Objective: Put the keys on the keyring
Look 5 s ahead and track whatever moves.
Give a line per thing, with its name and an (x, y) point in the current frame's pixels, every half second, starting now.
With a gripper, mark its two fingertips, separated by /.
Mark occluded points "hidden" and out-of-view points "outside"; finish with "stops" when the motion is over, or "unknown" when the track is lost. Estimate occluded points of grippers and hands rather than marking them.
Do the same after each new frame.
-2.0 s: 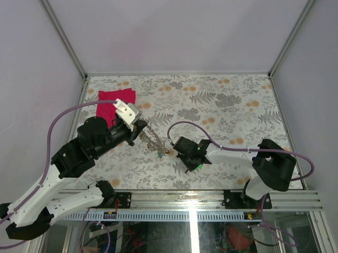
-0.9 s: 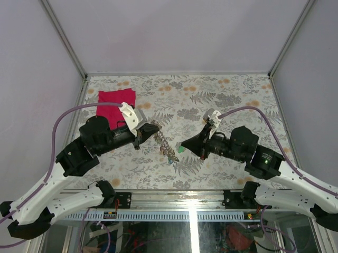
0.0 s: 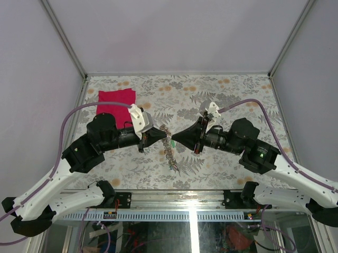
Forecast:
large metal keyring: (168, 147) (168, 147) (168, 147) (168, 147) (169, 148) (168, 147) (174, 157) stops
key with green tag: (173, 142) (172, 140) (172, 139) (173, 139) (171, 140) (172, 140) (181, 148) (180, 151) (179, 153) stops
robot's left gripper: (168, 136)/(168, 136) (168, 136)/(168, 136) (168, 137)/(168, 137) (168, 136)/(168, 136) (168, 136)/(168, 136) (168, 137)/(168, 137) (174, 144)/(174, 144) (174, 147)/(174, 147) stops
robot's right gripper: (172, 136)/(172, 136) (172, 134)/(172, 134) (172, 133)/(172, 133) (173, 131)/(173, 131) (171, 133)/(171, 133) (172, 134)/(174, 132) (185, 141)/(187, 134) (177, 150)/(178, 142) (180, 149)/(180, 142) (175, 149)/(175, 143) (176, 147)/(176, 146)

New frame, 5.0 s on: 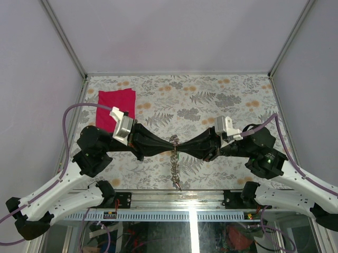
large metal keyring: (175, 159) (177, 159) (181, 157) (182, 157) (182, 157) (181, 157) (177, 157) (176, 155) stops
key with green tag: (178, 154) (182, 153) (187, 151) (188, 150) (187, 150) (187, 150) (182, 148) (180, 148) (180, 149) stops
robot's left gripper: (175, 147)/(175, 147) (175, 145)/(174, 147) (175, 138)/(175, 143) (178, 139)/(179, 145) (182, 140)/(182, 146) (182, 144)/(182, 144) (177, 144)/(177, 144) stops
robot's right gripper: (176, 147)/(176, 146) (177, 147)/(177, 147) (184, 143)/(184, 143) (185, 142)/(185, 142) (184, 143)/(184, 143) (183, 144)/(183, 143) (189, 144)/(191, 138) (181, 143)/(183, 136) (180, 142)/(180, 142) (176, 145)/(176, 144) (178, 146)/(179, 139)

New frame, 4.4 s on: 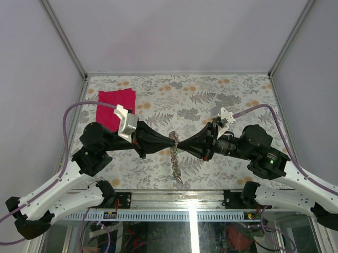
large metal keyring: (174, 155) (175, 155) (176, 156) (177, 157) (181, 158) (185, 159) (185, 160) (184, 160) (181, 159) (179, 154) (178, 154)
key with green tag: (177, 149) (179, 150) (180, 151) (182, 152) (186, 153) (190, 153) (190, 155) (189, 156) (185, 152) (183, 148) (183, 146)
robot's left gripper: (176, 143)/(176, 143) (176, 143)/(176, 143) (176, 143)/(176, 143) (176, 142)/(176, 144) (177, 139)/(178, 145) (183, 142)/(182, 150) (186, 144)/(185, 151) (186, 149)/(186, 149) (182, 148)/(182, 148) (180, 143)/(180, 143) (178, 141)/(178, 141)
robot's right gripper: (177, 144)/(177, 144) (178, 146)/(179, 141) (175, 146)/(176, 141) (178, 144)/(178, 144) (187, 143)/(187, 143) (188, 147)/(188, 147) (186, 148)/(186, 148) (186, 148)/(186, 148) (183, 146)/(185, 139) (186, 139)/(189, 133) (183, 137)/(185, 134)

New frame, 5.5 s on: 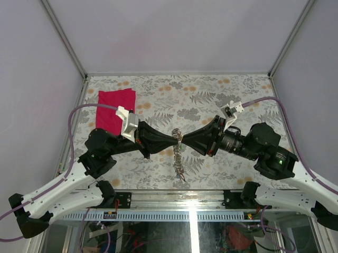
large metal keyring: (177, 152) (178, 152) (177, 153) (177, 153) (177, 153) (177, 154) (177, 155) (179, 156) (183, 158) (184, 161) (181, 161)
key with green tag: (182, 146) (182, 147) (181, 147) (182, 147) (181, 148) (181, 149) (181, 150) (184, 150) (188, 151) (191, 154) (188, 154)
robot's left gripper: (178, 141)/(178, 141) (178, 141)/(178, 141) (178, 141)/(178, 141) (178, 141)/(178, 141) (178, 143)/(178, 143) (178, 143)/(178, 143) (178, 144)/(178, 144) (174, 138)/(174, 145) (179, 138)/(179, 144) (183, 143)/(182, 149) (184, 146)/(184, 151)
robot's right gripper: (182, 139)/(183, 136) (182, 139)/(182, 139) (180, 139)/(180, 139) (184, 140)/(186, 135) (179, 141)/(180, 134) (178, 142)/(178, 139) (178, 141)/(178, 141) (182, 142)/(182, 142) (184, 145)/(184, 145) (186, 148)/(186, 148) (185, 149)/(185, 149)

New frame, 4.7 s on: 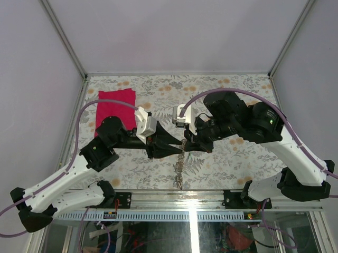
key with green tag: (188, 154) (188, 154) (186, 155) (182, 155) (180, 153) (179, 153) (183, 152) (190, 151) stops
robot's left gripper: (183, 145)/(183, 151) (185, 149)/(185, 152) (183, 150)/(183, 150) (178, 150)/(178, 150) (178, 148)/(178, 148) (178, 148)/(178, 148) (177, 145)/(177, 149) (179, 142)/(179, 148) (183, 144)/(183, 149) (186, 146)/(186, 150) (187, 148)/(187, 148)
robot's right gripper: (185, 149)/(185, 149) (185, 149)/(185, 149) (183, 150)/(183, 147) (188, 150)/(188, 142) (177, 146)/(178, 138) (178, 145)/(178, 142) (180, 146)/(180, 146) (186, 145)/(186, 145) stops

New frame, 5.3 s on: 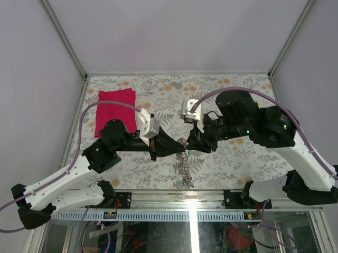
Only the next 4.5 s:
large metal keyring: (183, 160) (183, 158) (185, 158) (184, 157) (182, 157) (181, 151) (180, 145) (180, 139) (178, 137) (177, 136)
key with green tag: (190, 152) (188, 150) (188, 148) (186, 148) (185, 149) (184, 144) (182, 138) (180, 133) stops
robot's left gripper: (186, 149)/(186, 149) (185, 147)/(185, 147) (185, 146)/(185, 146) (184, 146)/(184, 146) (183, 146)/(183, 146) (183, 146)/(183, 146) (183, 145)/(183, 145) (180, 127)/(180, 127) (178, 122)/(178, 122) (178, 122)/(178, 122)
robot's right gripper: (186, 147)/(187, 142) (188, 142)/(192, 137) (185, 140)/(185, 140) (187, 140)/(187, 140) (187, 141)/(187, 141) (194, 140)/(195, 138) (199, 146)/(204, 135) (194, 147)/(201, 133) (179, 142)/(189, 130) (182, 136)/(185, 132)

